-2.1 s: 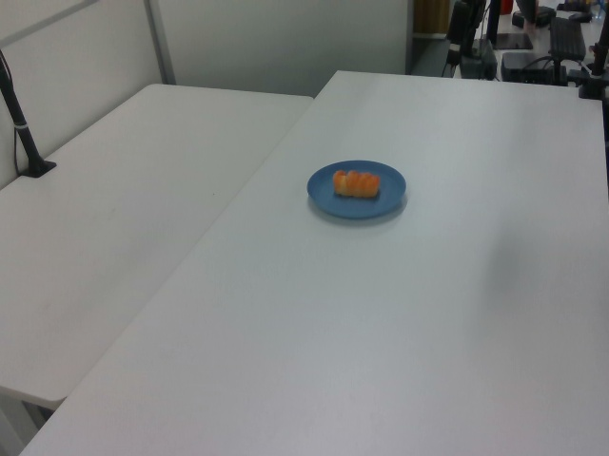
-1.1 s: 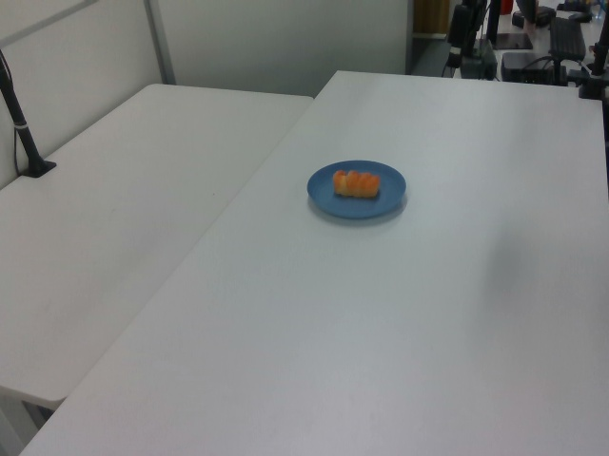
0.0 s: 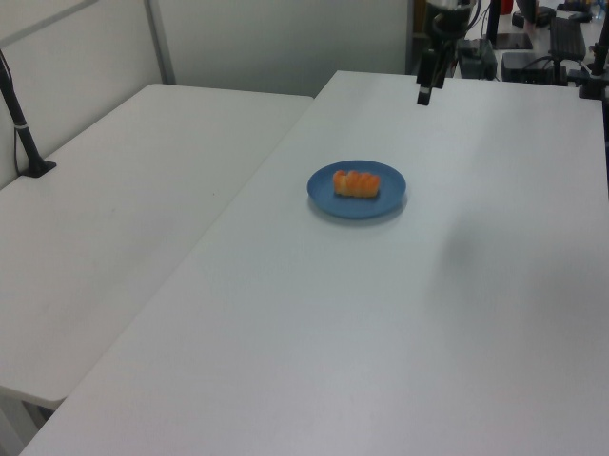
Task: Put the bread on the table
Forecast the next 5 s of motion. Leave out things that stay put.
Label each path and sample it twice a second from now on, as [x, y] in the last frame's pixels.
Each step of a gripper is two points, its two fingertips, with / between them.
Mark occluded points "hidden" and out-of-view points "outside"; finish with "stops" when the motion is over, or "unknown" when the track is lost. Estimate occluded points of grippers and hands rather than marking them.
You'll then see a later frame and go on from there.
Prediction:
orange bread loaf: [356, 184] [356, 184] [356, 184] [356, 184] [356, 184] [356, 184] [354, 182] [354, 166] [370, 133] [404, 104] [454, 84]
gripper: [435, 89]/[421, 105] [402, 91]/[389, 107] [379, 118]/[364, 135] [370, 142]/[353, 161] [366, 161]/[350, 181] [366, 168]/[353, 190] [360, 180]/[355, 191] [357, 164]/[351, 174] [374, 125]/[366, 135] [408, 99]/[402, 109] [459, 78]/[457, 87]

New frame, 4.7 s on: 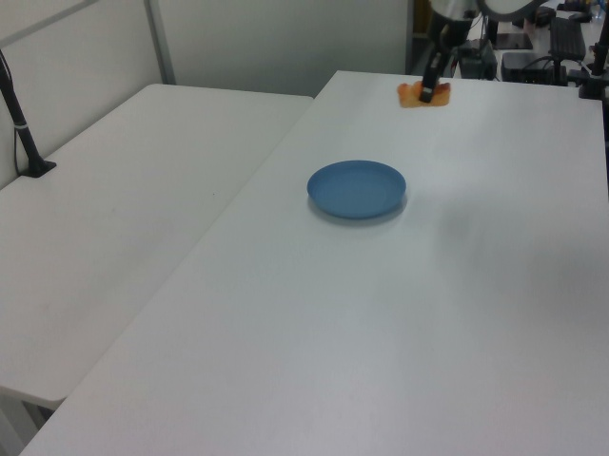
orange bread loaf: [424, 95] [478, 75] [520, 79] [520, 104] [513, 117] [506, 127] stops
gripper: [430, 91]/[425, 100] [481, 69]/[480, 78] [523, 72]/[524, 81] [523, 98]/[523, 109] [516, 114]/[514, 125] [507, 122]/[505, 133] [506, 110]/[500, 130] [476, 80]/[457, 92] [466, 52]/[438, 55] [460, 53]/[433, 57] [455, 66]/[429, 74]

